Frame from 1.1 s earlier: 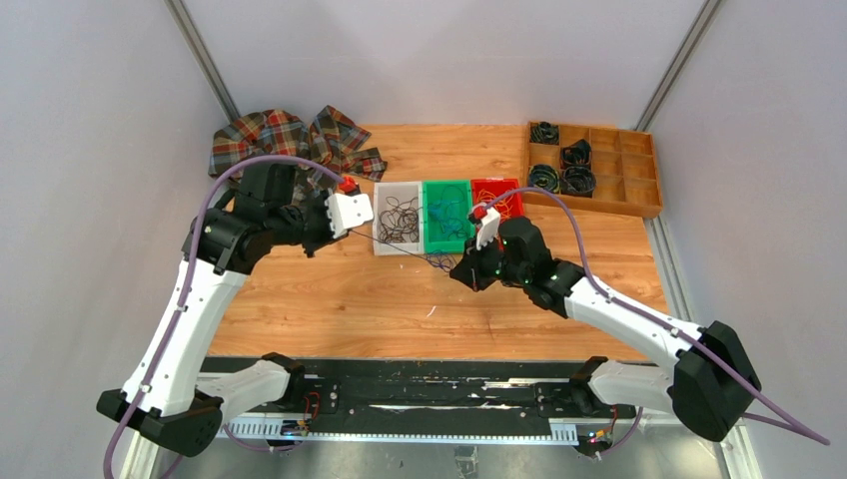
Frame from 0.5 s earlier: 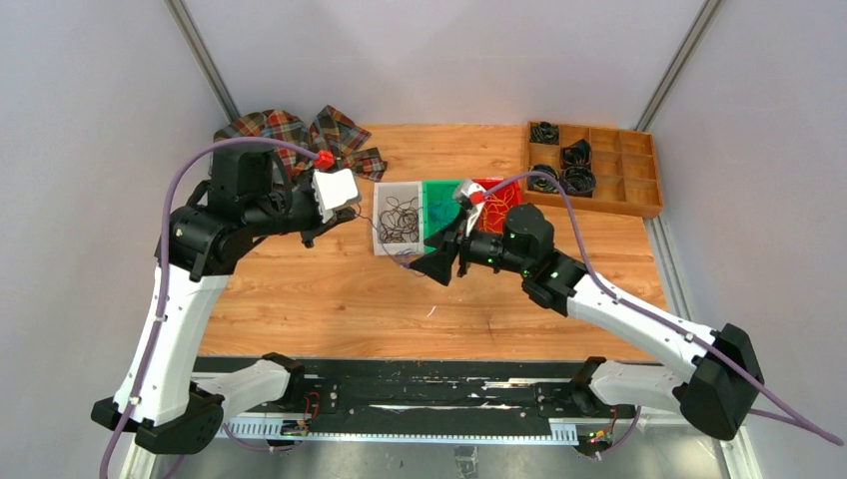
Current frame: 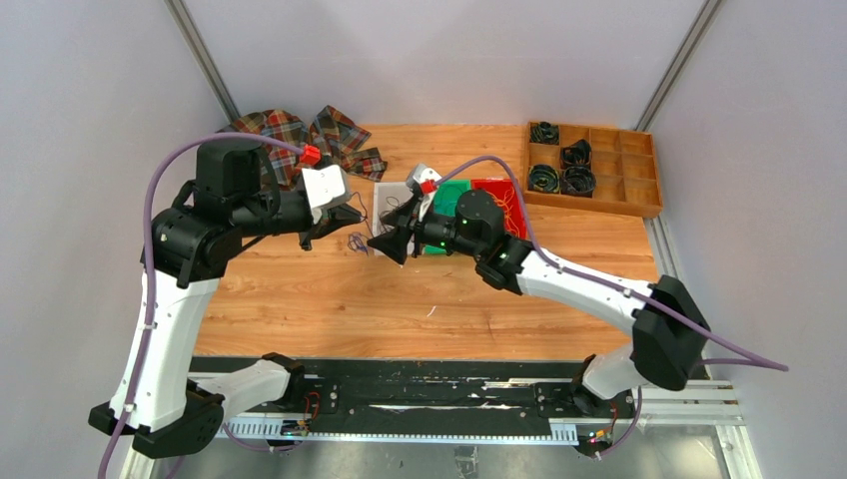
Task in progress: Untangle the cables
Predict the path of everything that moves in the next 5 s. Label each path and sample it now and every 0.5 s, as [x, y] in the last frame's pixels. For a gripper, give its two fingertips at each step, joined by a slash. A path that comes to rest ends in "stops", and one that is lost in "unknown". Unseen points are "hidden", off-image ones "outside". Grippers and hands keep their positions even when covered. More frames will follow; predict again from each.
thin dark brown cable: [363, 217] [361, 207] [365, 211] [368, 221] [377, 216] [389, 214] [397, 214] [398, 220] stops
thin blue cable: [359, 243] [392, 249] [394, 242] [399, 279] [414, 260] [434, 238] [449, 223] stops
robot's left gripper: [362, 217]/[362, 217] [359, 215]/[359, 215] [351, 202]/[351, 202] [355, 204]/[355, 204] [363, 213]/[363, 213] [398, 198]/[398, 198] [438, 174]/[438, 174] [451, 193]/[451, 193] [448, 207]/[453, 220] [431, 179]/[439, 216] [329, 188]/[358, 207]
robot's right gripper: [367, 242]/[378, 221] [356, 246]/[362, 235] [381, 294]/[388, 285] [376, 274]/[384, 261] [370, 248]/[377, 238] [466, 210]/[487, 208] [516, 220]/[539, 222] [532, 224]/[556, 228] [537, 229]/[562, 233] [541, 222]/[576, 229] [587, 239]/[621, 251]

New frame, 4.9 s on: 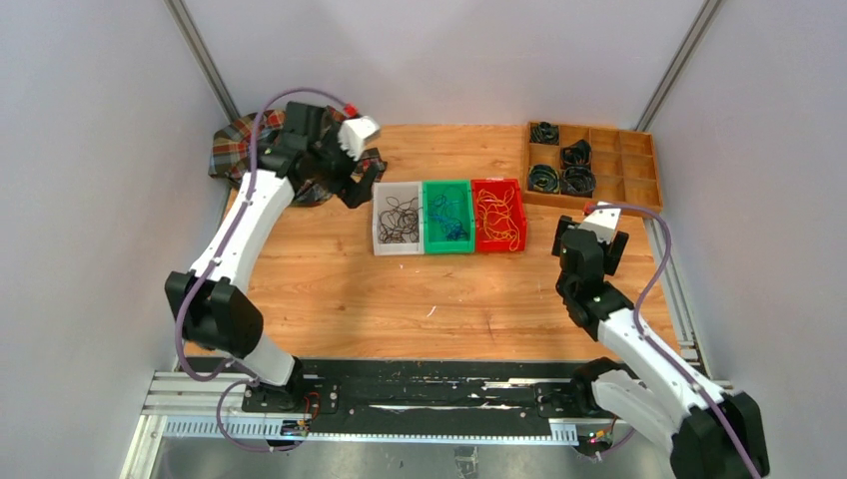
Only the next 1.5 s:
robot's left gripper: [348, 171]/[373, 197] [311, 233]/[342, 241] [302, 238]/[336, 243] [300, 229]/[335, 234]
robot's right gripper: [574, 232]/[609, 242] [602, 253]/[632, 269] [575, 247]/[608, 255] [568, 242]/[603, 247]

